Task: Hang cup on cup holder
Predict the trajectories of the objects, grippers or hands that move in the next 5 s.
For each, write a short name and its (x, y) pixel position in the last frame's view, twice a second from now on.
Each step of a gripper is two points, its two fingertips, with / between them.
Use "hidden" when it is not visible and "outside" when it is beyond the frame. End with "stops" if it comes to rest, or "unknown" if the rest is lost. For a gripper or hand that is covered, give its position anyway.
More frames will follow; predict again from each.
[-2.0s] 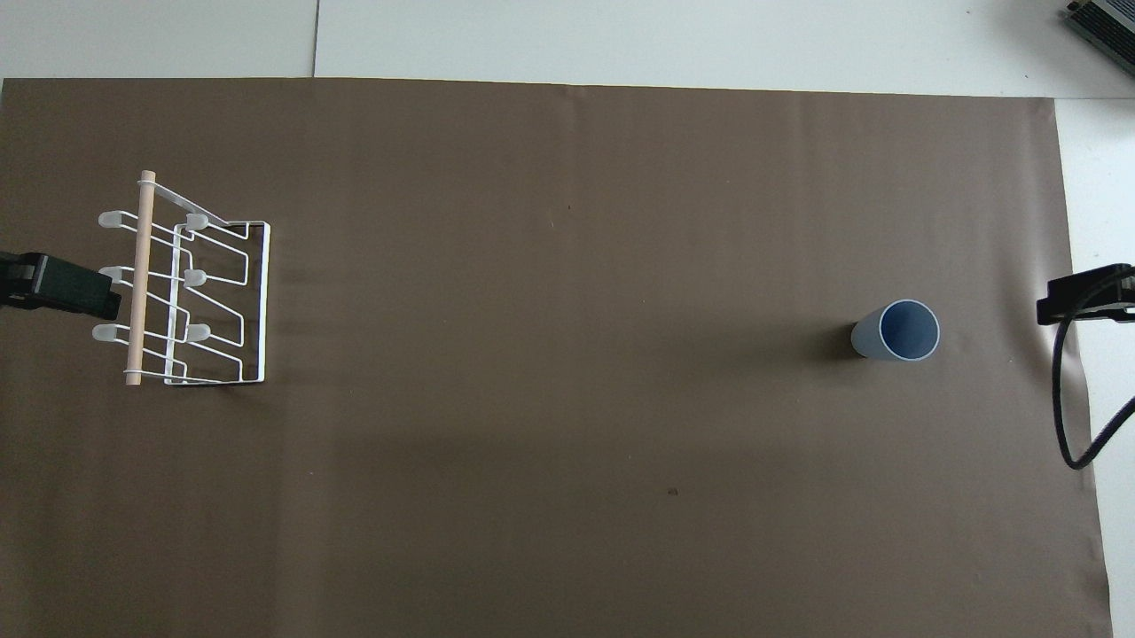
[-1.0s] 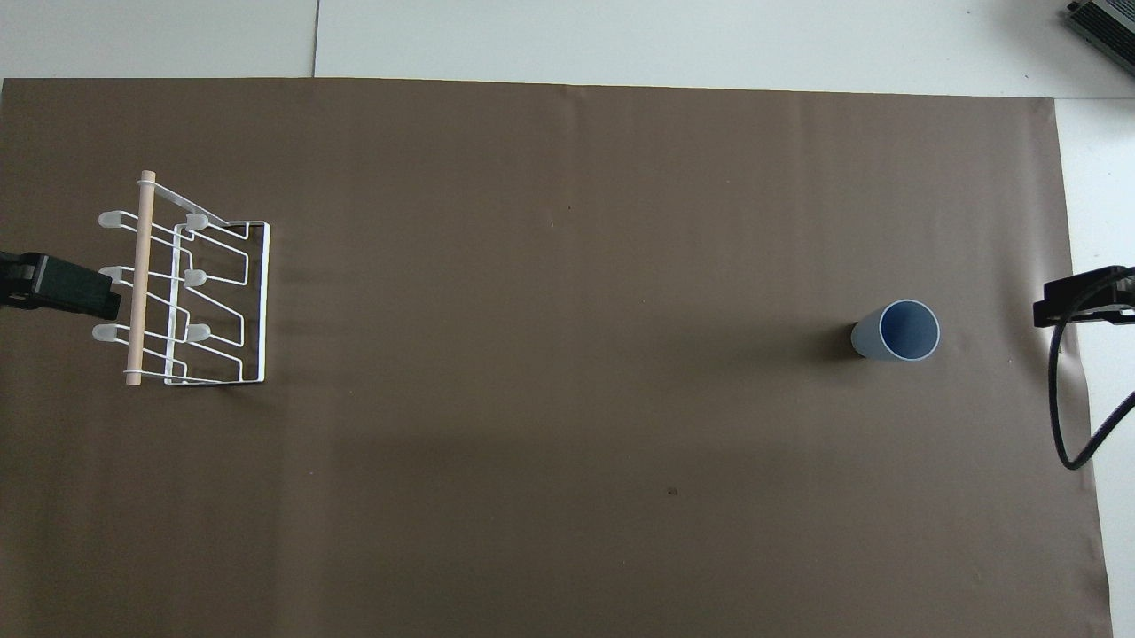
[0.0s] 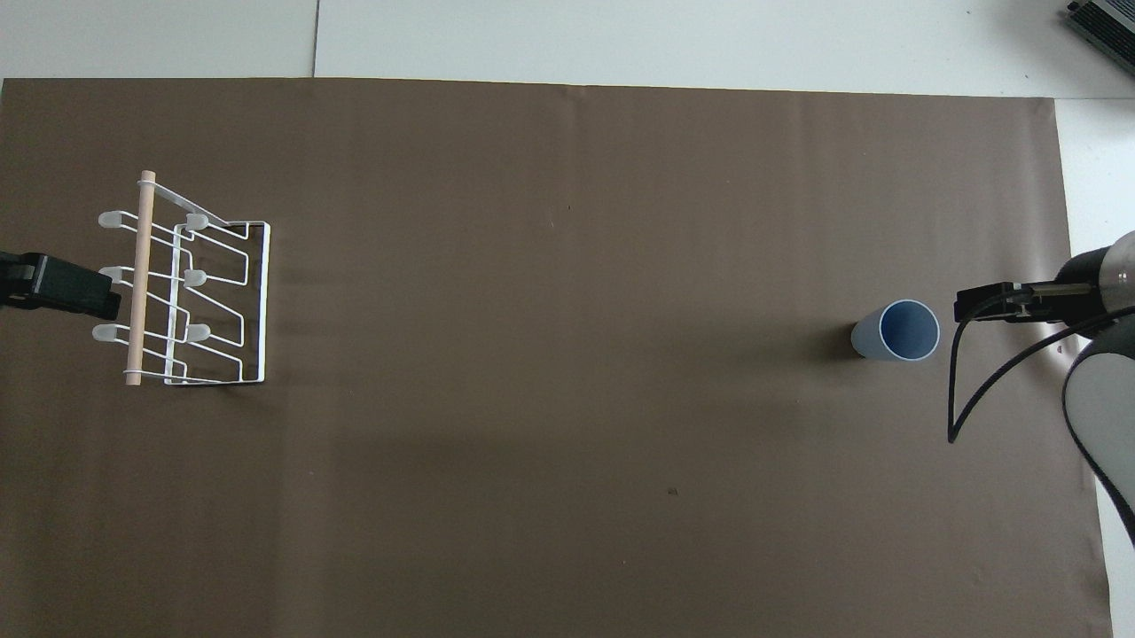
blue plastic cup: (896, 331) (896, 331) (896, 331) (896, 331) (896, 331) (896, 331) (896, 324) (893, 324) (871, 301) (808, 281) (736, 250)
robot's right gripper: (1044, 313)/(959, 311) (1001, 317)/(928, 321) (985, 310)/(919, 315) (975, 310)/(909, 315) (967, 313)/(903, 318) (948, 319)/(907, 322) (927, 321)/(924, 321) (926, 321)/(923, 321) (904, 297)/(901, 297) (842, 278)/(840, 278) (775, 255)/(774, 254)

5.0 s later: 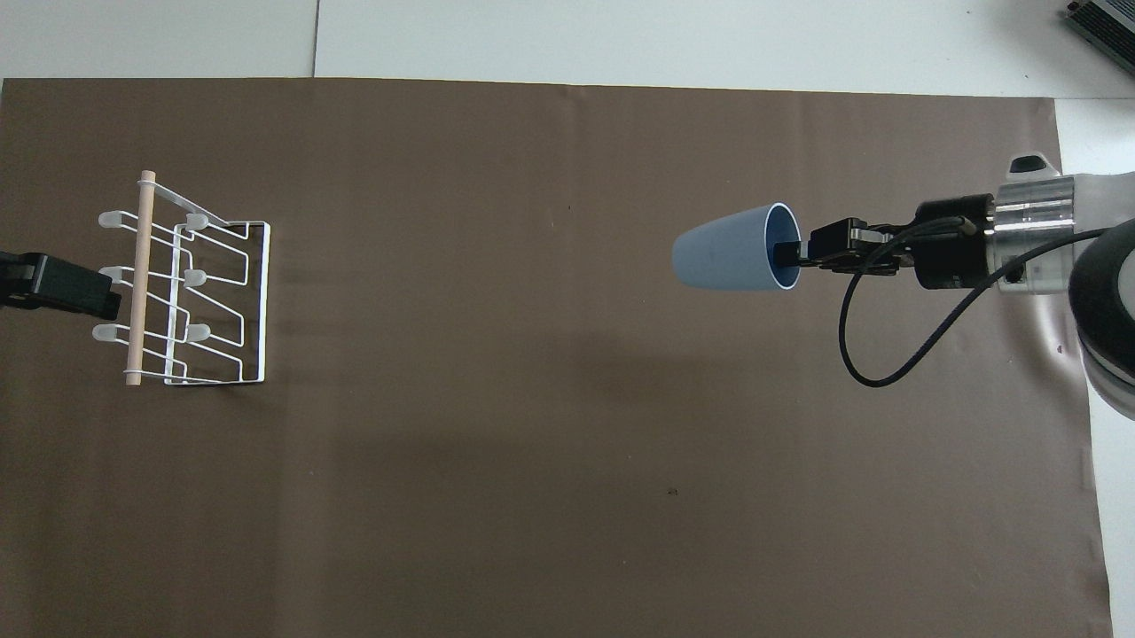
blue plastic cup: (738, 250) (692, 253) (668, 243) (603, 254) (576, 260) stops
robot's left gripper: (105, 304)/outside (105, 304)/outside (121, 309)/(14, 298) (223, 302)/(128, 313) (350, 259)/(274, 325) (442, 217)/(400, 317) (473, 204)/(471, 310) (505, 224)/(516, 324) (525, 221)/(541, 321) (538, 224)/(553, 303) (538, 225)/(553, 304)
robot's right gripper: (777, 256)/(775, 255) (731, 264)/(730, 263) (699, 262)/(699, 260) (633, 273)/(633, 272) (615, 277)/(615, 275) stops

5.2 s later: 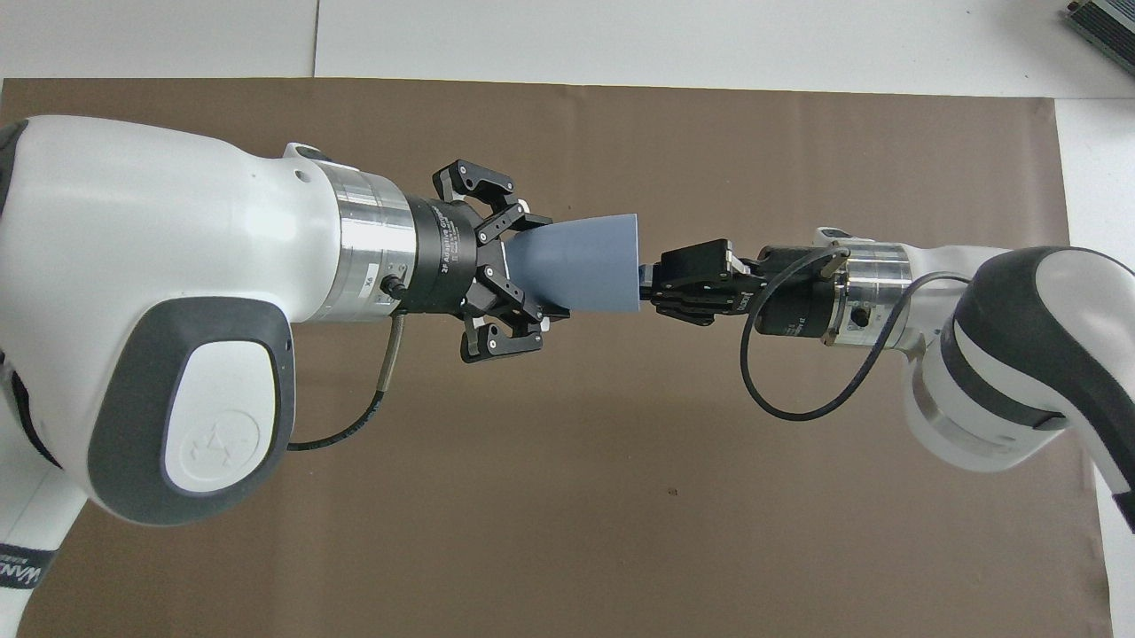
blue plastic cup: (571, 264) (560, 278) (517, 275) (441, 279) (348, 287) (256, 252) (216, 225) (194, 206) (192, 201) (208, 216) (207, 223)
robot's left gripper: (539, 226)/(554, 305) (531, 237)/(542, 315) (489, 234)/(495, 310) (405, 227)/(404, 299) (321, 248)/(300, 313) (222, 196)/(190, 257) (176, 160)/(130, 213) (169, 144)/(123, 192) (173, 150)/(129, 196) (194, 176)/(151, 218) (188, 179)/(145, 222)
robot's right gripper: (608, 283)/(607, 278) (609, 290)/(608, 272) (644, 302)/(637, 283) (744, 310)/(717, 292) (823, 286)/(771, 289) (871, 285)/(805, 291) (853, 290)/(777, 289) (965, 281)/(875, 275) (1078, 294)/(975, 279) (1103, 308)/(998, 290) (1131, 321)/(1028, 298)

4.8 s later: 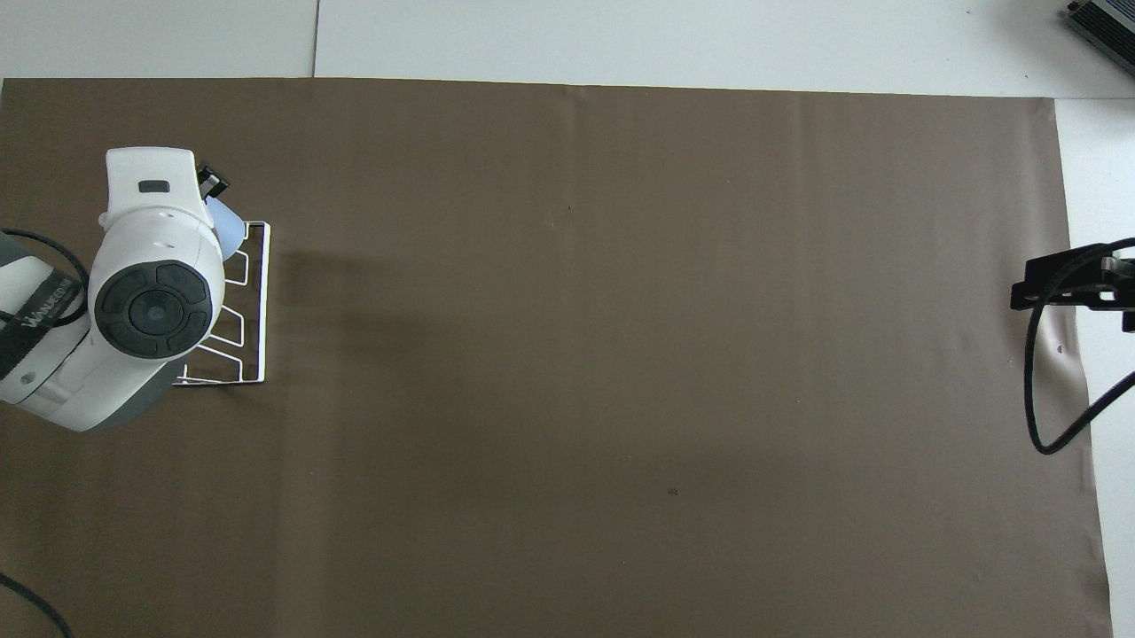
blue plastic cup: (206, 223) (209, 223) (232, 232) stops
robot's left gripper: (188, 180)/(145, 222) (191, 177)/(145, 223) (193, 174)/(143, 223) (192, 160)/(135, 218) (212, 184)/(140, 237) (181, 222)/(83, 249) (133, 250)/(26, 253) (127, 291)/(20, 289) (102, 298)/outside (106, 305)/(2, 291) (103, 310)/outside

